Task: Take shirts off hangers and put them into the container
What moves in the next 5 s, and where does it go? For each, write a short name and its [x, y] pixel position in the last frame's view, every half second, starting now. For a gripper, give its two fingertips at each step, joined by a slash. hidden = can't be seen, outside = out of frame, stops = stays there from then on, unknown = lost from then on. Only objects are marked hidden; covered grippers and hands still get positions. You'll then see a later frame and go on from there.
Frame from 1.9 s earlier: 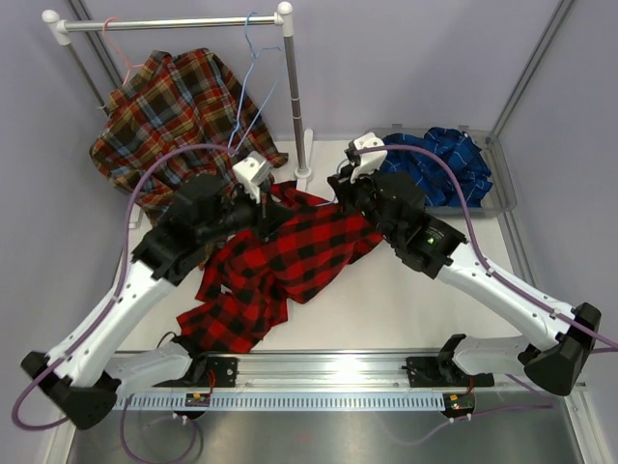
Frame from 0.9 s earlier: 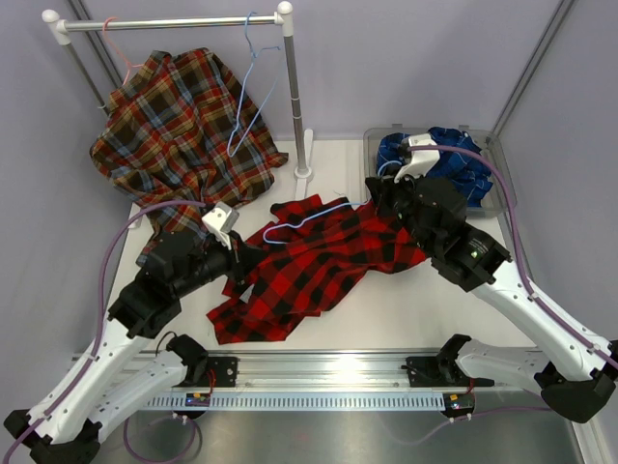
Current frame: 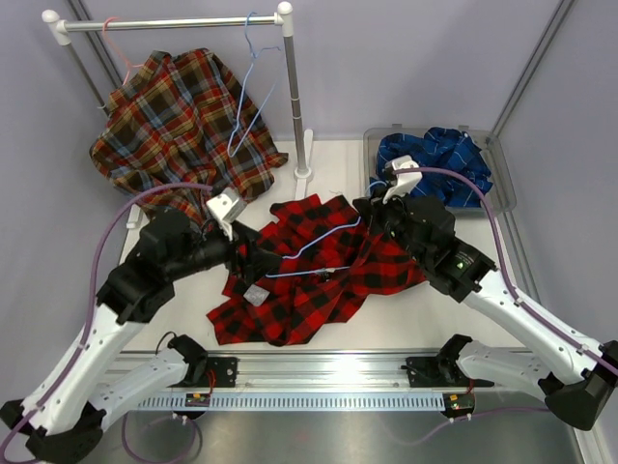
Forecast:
red and black checked shirt: [313, 271] [309, 271] [309, 271] [312, 267] [309, 258] [311, 259] [312, 259] [312, 258] [313, 258] [309, 255] [305, 253]
light blue wire hanger: [339, 242] [335, 240] [331, 240] [311, 219] [298, 204] [303, 211] [304, 212] [305, 212] [306, 213] [296, 208] [283, 208]
robot's left gripper: [263, 236]/[284, 257] [299, 247]/[308, 258] [302, 250]/[302, 250] [279, 234]/[279, 234] [265, 224]/[265, 224] [274, 232]/[274, 232] [277, 232]/[277, 232] [278, 234]/[278, 234] [278, 235]/[278, 235] [273, 232]/[273, 232] [259, 229]/[259, 229]
robot's right gripper: [357, 199]/[357, 199] [345, 195]/[345, 195] [340, 199]/[346, 196] [347, 214]/[372, 203] [328, 231]/[342, 223] [316, 228]/[331, 226] [312, 230]/[326, 231] [309, 232]/[322, 234] [315, 235]/[317, 235] [322, 237]/[322, 237] [334, 249]/[341, 248]

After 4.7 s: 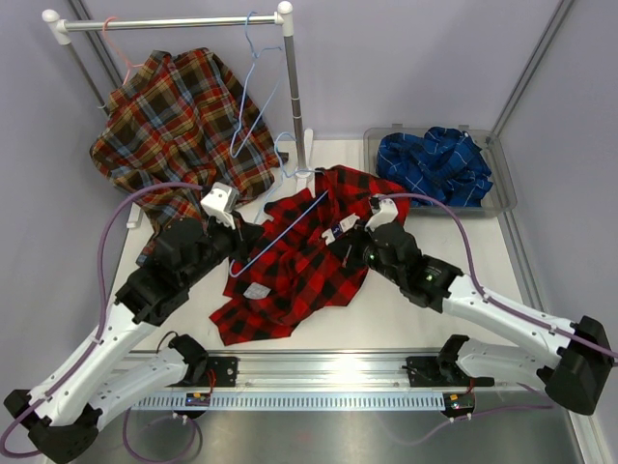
light blue wire hanger: [288, 203] [279, 213] [270, 227] [246, 223] [213, 211] [202, 192] [192, 125] [215, 92] [231, 86] [234, 86] [238, 86]
robot's left gripper: [263, 227]/[263, 227] [256, 239]/[256, 239] [252, 255]/[252, 255] [219, 258]/[219, 258] [206, 234]/[206, 234] [190, 231]/[190, 231] [185, 158]/[185, 158] [204, 113]/[204, 113] [213, 108]/[213, 108] [217, 100]/[217, 100] [203, 110]/[227, 112]
robot's right gripper: [330, 245]/[330, 245] [332, 241]/[352, 237] [322, 205]/[334, 203] [375, 210]/[375, 210] [362, 264]/[362, 264] [352, 268]/[352, 268] [340, 272]/[345, 270] [331, 276]/[352, 264] [332, 276]/[354, 264] [333, 277]/[356, 264] [335, 275]/[360, 262]

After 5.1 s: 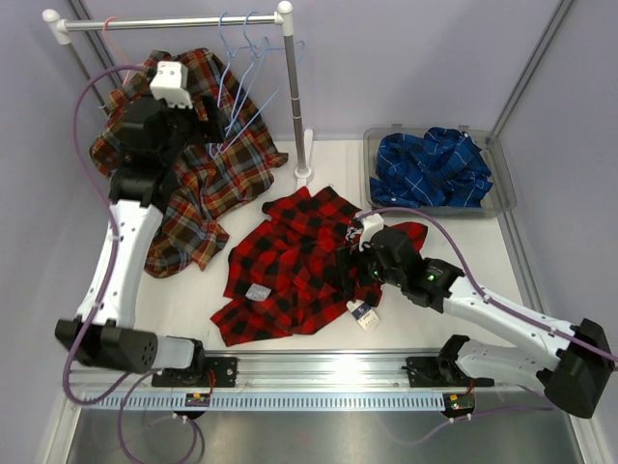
red and black checked shirt: [306, 262] [301, 261] [296, 258] [350, 178] [417, 101] [427, 146] [417, 178] [415, 180] [417, 181] [421, 179] [422, 179]
robot's left gripper: [186, 111]/[223, 113] [164, 186]/[204, 185] [161, 210]/[201, 207] [159, 209]/[199, 206] [160, 210]/[200, 207] stops
robot's right gripper: [332, 276]/[359, 263] [300, 280]/[327, 266] [307, 272]/[308, 272] [322, 175]/[322, 175] [465, 20]/[465, 20] [465, 72]/[465, 72] [436, 146]/[436, 146] [420, 179]/[420, 179] [422, 146]/[448, 153] [392, 224]/[418, 233] [375, 234]/[394, 246]

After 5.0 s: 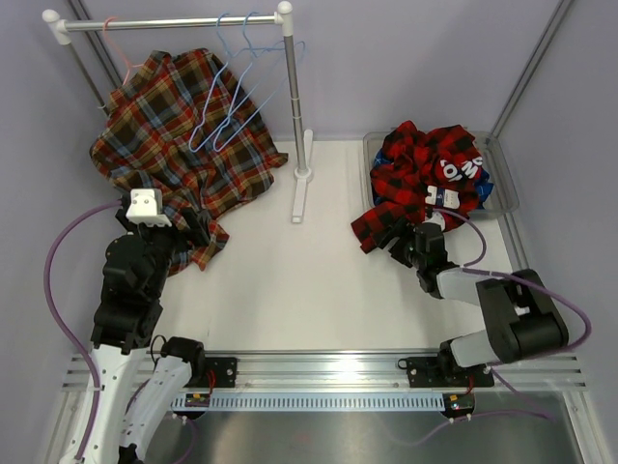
robot's left gripper: [165, 210]/[205, 209] [166, 210]/[205, 209] [166, 210]/[206, 209] [166, 210]/[206, 209] [167, 211]/[206, 209] [167, 211]/[207, 210] [167, 211]/[207, 209] [142, 155]/[185, 146] [86, 119]/[128, 109] [88, 134]/[124, 128] [119, 135]/[141, 130]
robot's right gripper: [374, 234]/[393, 247] [373, 233]/[378, 237] [382, 216]/[382, 216] [404, 149]/[404, 149] [403, 175]/[403, 175] [399, 168]/[414, 177] [419, 132]/[450, 145] [417, 184]/[446, 190] [380, 211]/[406, 205] [375, 225]/[400, 215] [373, 225]/[399, 217]

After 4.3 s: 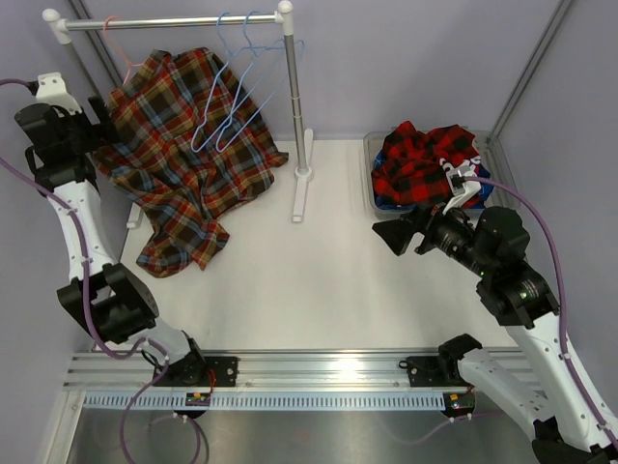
brown multicolour plaid shirt: [183, 155] [186, 156] [189, 158] [192, 159] [193, 159] [191, 160] [183, 157] [195, 200] [208, 216] [219, 225] [231, 235]
pink wire hanger: [135, 92] [138, 93] [140, 94] [144, 94] [144, 92] [140, 90] [122, 86] [151, 174] [190, 202] [212, 209] [232, 205]
robot's left gripper: [73, 130]/[112, 122] [114, 136]/[139, 131] [119, 133]/[141, 128] [134, 138]/[150, 134] [148, 137]/[148, 137] [142, 121]/[142, 120] [128, 124]/[129, 124] [155, 213]/[155, 212] [183, 245]/[184, 245] [202, 254]/[202, 254] [211, 256]/[212, 256]
robot's right gripper: [375, 224]/[400, 215] [373, 225]/[399, 216] [372, 226]/[398, 218] [373, 227]/[399, 218] [373, 228]/[399, 219] [372, 227]/[398, 219] [372, 226]/[399, 218] [369, 225]/[395, 218] [364, 224]/[392, 218] [366, 218]/[396, 213] [364, 215]/[393, 208]

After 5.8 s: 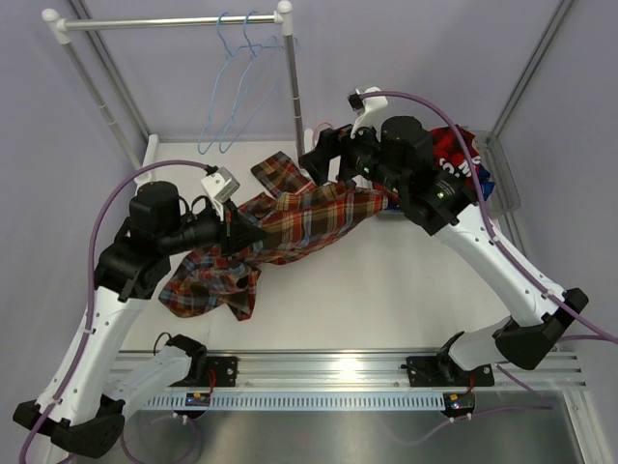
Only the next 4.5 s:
brown multicolour plaid shirt: [267, 237] [267, 237] [267, 238] [266, 242] [262, 242] [261, 241] [261, 241] [277, 243] [289, 249] [299, 253]
pink wire hanger: [309, 197] [306, 195] [305, 197] [308, 210] [310, 210] [310, 210] [313, 210] [326, 212] [330, 210] [333, 209]
robot's left gripper: [266, 231]/[266, 232] [268, 228]/[268, 229] [268, 230]/[268, 231] [266, 208]/[277, 221] [296, 206]/[305, 214] [296, 204]/[300, 207] [296, 205]/[296, 205] [261, 227]/[261, 228] [255, 252]/[256, 253] [264, 259]/[268, 263]
robot's right gripper: [300, 159]/[331, 146] [305, 160]/[319, 154] [308, 160]/[308, 160] [316, 174]/[316, 174] [320, 172]/[320, 172] [319, 171]/[319, 171] [325, 172]/[325, 172] [343, 177]/[343, 177] [355, 176]/[355, 176] [357, 173]/[357, 173]

